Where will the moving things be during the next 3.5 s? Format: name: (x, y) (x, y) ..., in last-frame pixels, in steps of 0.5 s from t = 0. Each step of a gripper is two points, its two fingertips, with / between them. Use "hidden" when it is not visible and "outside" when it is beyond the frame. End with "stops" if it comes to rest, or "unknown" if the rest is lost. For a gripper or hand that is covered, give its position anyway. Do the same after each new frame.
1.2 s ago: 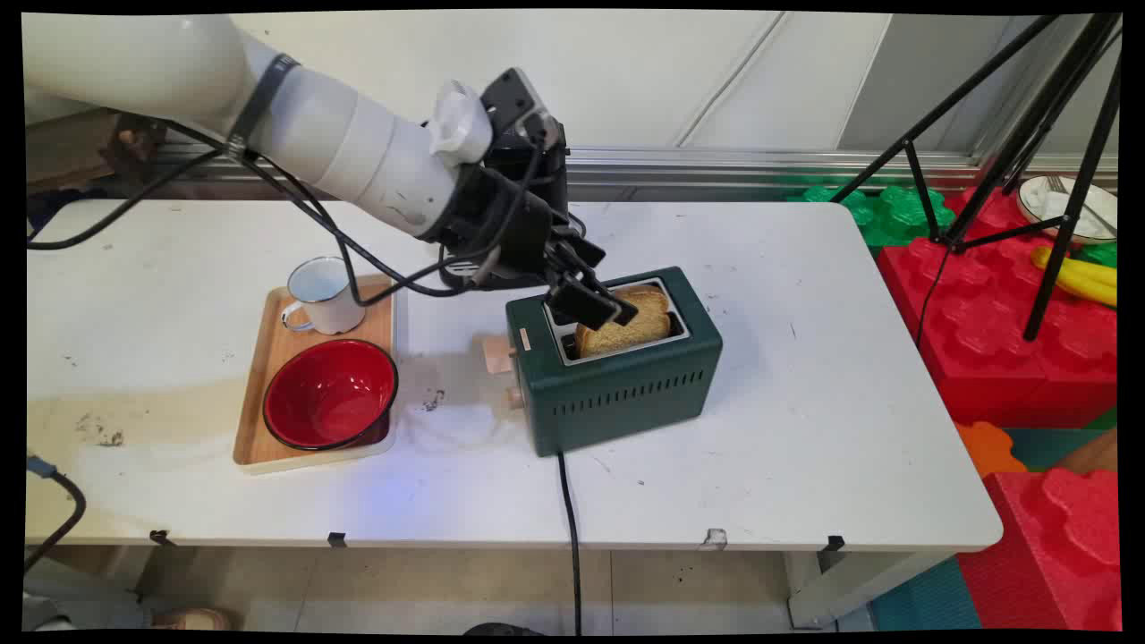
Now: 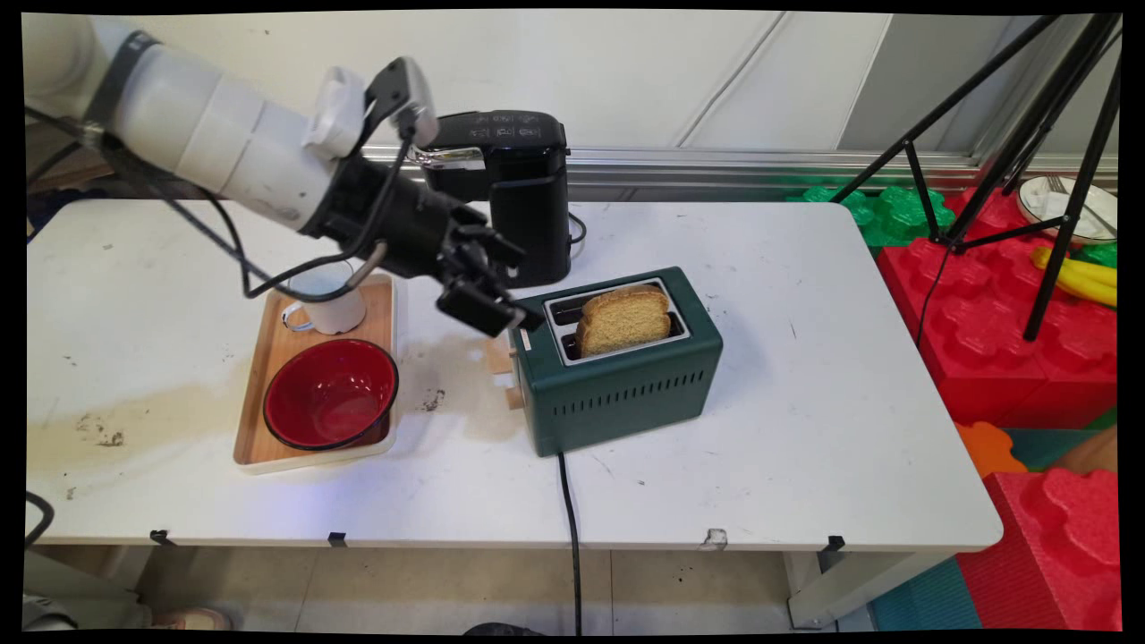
pink toaster lever: (499, 356) (499, 356) (499, 356) (499, 356) (500, 357) (501, 361) (503, 371) (504, 379)
black robot gripper: (535, 322)/(519, 258) (501, 348)/(487, 284) (487, 349)/(481, 312) (488, 344)/(490, 329) (494, 346)/(498, 339) (501, 354)/(505, 347) (504, 363)/(508, 356) (506, 372)/(510, 365)

